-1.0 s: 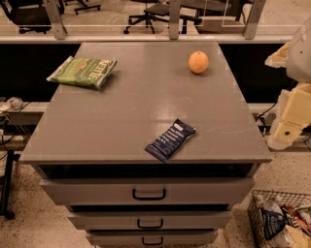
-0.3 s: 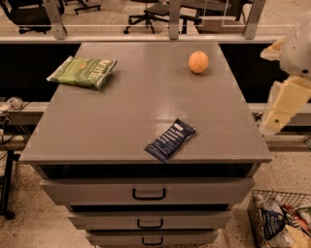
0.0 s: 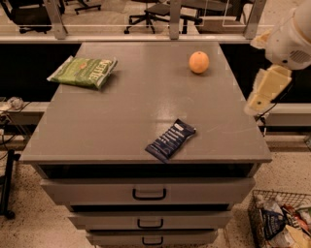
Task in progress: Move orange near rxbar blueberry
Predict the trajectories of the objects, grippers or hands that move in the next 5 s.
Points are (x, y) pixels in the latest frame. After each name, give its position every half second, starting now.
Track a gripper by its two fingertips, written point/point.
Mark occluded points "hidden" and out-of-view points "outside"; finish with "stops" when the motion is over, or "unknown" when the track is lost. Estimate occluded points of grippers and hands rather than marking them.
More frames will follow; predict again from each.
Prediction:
orange: (199, 62) (199, 62) (199, 62) (199, 62) (199, 62) (199, 62) (199, 61) (199, 59) (202, 55) (200, 55) (197, 57)
robot gripper: (249, 112)/(251, 44) (234, 91)/(242, 32) (221, 77)/(235, 26) (208, 74)/(227, 29) (196, 74)/(218, 36) (189, 75)/(214, 41) (187, 72)/(206, 47) (189, 65)/(197, 52) (192, 59)/(196, 50) (190, 59)/(195, 50) (187, 62)/(191, 52)

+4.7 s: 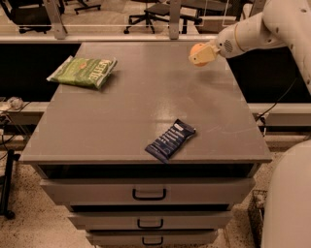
orange: (200, 55) (195, 58) (187, 66) (178, 84) (176, 97) (175, 99) (175, 101) (174, 102) (174, 105) stops
robot gripper: (190, 59)/(194, 50) (185, 63)/(190, 53) (177, 72)/(181, 60) (168, 91)/(172, 77) (165, 104)/(170, 89) (165, 106)/(170, 92) (164, 108)/(169, 93) (164, 112)/(173, 92) (165, 121)/(185, 89) (166, 127)/(193, 87) (181, 115)/(207, 74)

